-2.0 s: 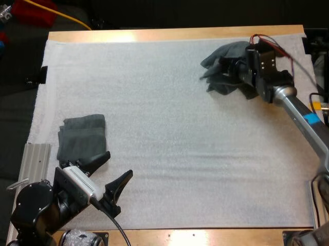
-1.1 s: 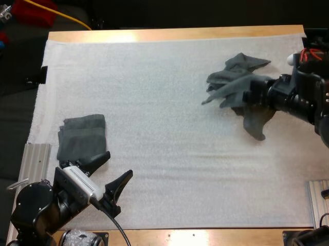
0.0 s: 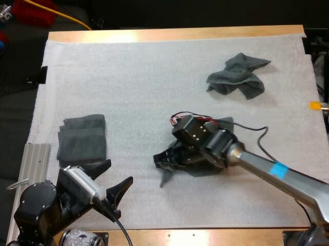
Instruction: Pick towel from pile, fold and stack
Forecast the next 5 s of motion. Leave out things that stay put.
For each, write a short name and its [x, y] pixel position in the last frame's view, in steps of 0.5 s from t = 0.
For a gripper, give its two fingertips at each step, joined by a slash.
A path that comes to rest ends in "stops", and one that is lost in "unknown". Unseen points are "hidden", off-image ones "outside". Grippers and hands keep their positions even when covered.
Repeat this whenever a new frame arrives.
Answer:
dark gray towel: [195, 149] [188, 146] [189, 142] stops
robot's right gripper: [168, 154]/[168, 154] [143, 145]/[160, 138] [151, 140]/[170, 131] [186, 148]/[208, 138] [219, 150]/[245, 139] [232, 155]/[258, 145] [234, 157]/[257, 155] [223, 157]/[242, 160] [220, 155]/[238, 161] [224, 157]/[234, 160] [230, 158]/[230, 158]

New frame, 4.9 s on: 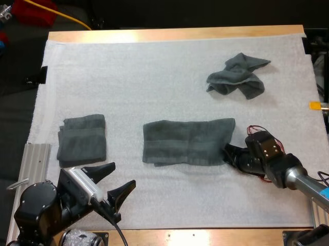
dark gray towel: [189, 142] [189, 142] [194, 146] [198, 153] [202, 158] [202, 158] [202, 158] [202, 158] [202, 157] [200, 149] [198, 142]
robot's left gripper: [115, 169]/[132, 183] [117, 171]/[134, 183] [128, 157]/[145, 161] [139, 163]/[155, 162] [142, 162]/[157, 160] [154, 163]/[170, 163] [158, 163]/[173, 162] [164, 163]/[169, 163] [166, 163]/[166, 163] [166, 152]/[167, 152] [168, 127]/[168, 127]
robot's right gripper: [229, 157]/[231, 158] [235, 156]/[236, 156] [242, 162]/[243, 162] [239, 178]/[240, 178] [244, 180]/[245, 180] [244, 180]/[245, 180] [244, 180]/[245, 180] [245, 180]/[245, 180] [241, 170]/[242, 170] [235, 138]/[236, 138] [238, 116]/[239, 116]

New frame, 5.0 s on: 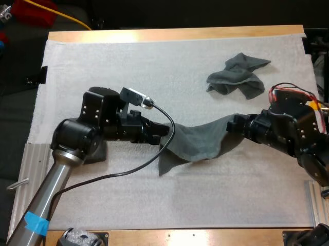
dark gray towel: [198, 142] [199, 148] [201, 160] [202, 167] [200, 158] [198, 148] [198, 143] [196, 135] [195, 131] stops
robot's left gripper: [168, 127]/[168, 127] [164, 140]/[164, 140] [163, 169]/[163, 169] [159, 160]/[159, 160] [161, 142]/[161, 142] [162, 128]/[162, 128] [157, 111]/[157, 111] [153, 103]/[155, 100] [148, 102]/[160, 92] [135, 102]/[151, 96] [134, 123]/[153, 124]
robot's right gripper: [238, 116]/[239, 116] [248, 128]/[249, 128] [254, 152]/[255, 152] [249, 148]/[249, 147] [230, 128]/[230, 128] [224, 110]/[224, 110] [227, 99]/[227, 100] [231, 85]/[232, 85] [222, 78]/[241, 83] [233, 95]/[256, 96] [245, 120]/[270, 117]

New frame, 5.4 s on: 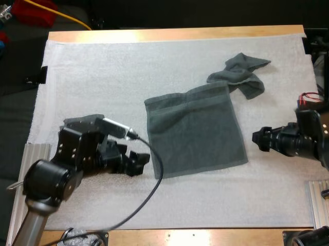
robot's left gripper: [128, 150]/[149, 154] [122, 168]/[143, 172] [121, 169]/[142, 174] [121, 171]/[142, 175] [121, 171]/[142, 175] [121, 171]/[142, 176] [120, 173]/[141, 177] [125, 173]/[146, 175] [140, 178]/[157, 173] [149, 175]/[165, 167] [158, 177]/[173, 169]
robot's right gripper: [256, 138]/[281, 133] [256, 153]/[281, 148] [257, 146]/[278, 148] [247, 152]/[263, 157] [243, 154]/[258, 160] [232, 154]/[246, 159] [240, 157]/[246, 159] [247, 154]/[247, 155] [248, 158]/[248, 158] stops

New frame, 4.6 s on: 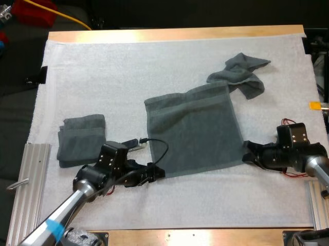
dark gray towel: [195, 131] [195, 131] [195, 131] [195, 131] [195, 132] [196, 144] [196, 159] [195, 157] [196, 147] [195, 143] [195, 142]
robot's left gripper: [150, 176]/[166, 168] [160, 177]/[175, 168] [163, 176]/[175, 169] [165, 174]/[170, 172] [166, 172]/[166, 172] [166, 180]/[166, 180] [160, 204]/[160, 204] [161, 181]/[161, 181] [164, 146]/[164, 146] [156, 133]/[156, 132] [154, 130]/[168, 126]
robot's right gripper: [248, 158]/[248, 158] [248, 158]/[248, 158] [248, 158]/[248, 158] [248, 159]/[248, 159] [248, 160]/[248, 160] [241, 173]/[242, 173] [246, 196]/[246, 196] [231, 173]/[232, 173] [231, 142]/[232, 142] [236, 129]/[236, 129] [226, 132]/[244, 138]

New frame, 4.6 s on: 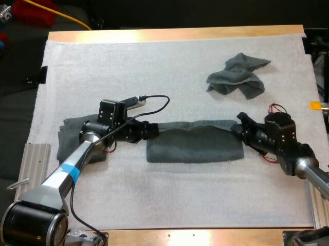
dark gray towel: [195, 142] [195, 142] [195, 142] [195, 141] [195, 141] [195, 141] [195, 141] [195, 141] [195, 141] [201, 141] [224, 144]
robot's left gripper: [154, 131]/[159, 129] [152, 130]/[167, 127] [143, 144]/[159, 144] [138, 149]/[155, 151] [135, 148]/[152, 149] stops
robot's right gripper: [237, 128]/[237, 128] [229, 134]/[248, 139] [237, 147]/[260, 148] [249, 139]/[275, 137] [254, 139]/[274, 139] [245, 144]/[263, 144] [235, 144]/[253, 144] [229, 144]/[246, 147] [223, 145]/[237, 148] [236, 144]/[237, 144] [264, 151]/[265, 150]

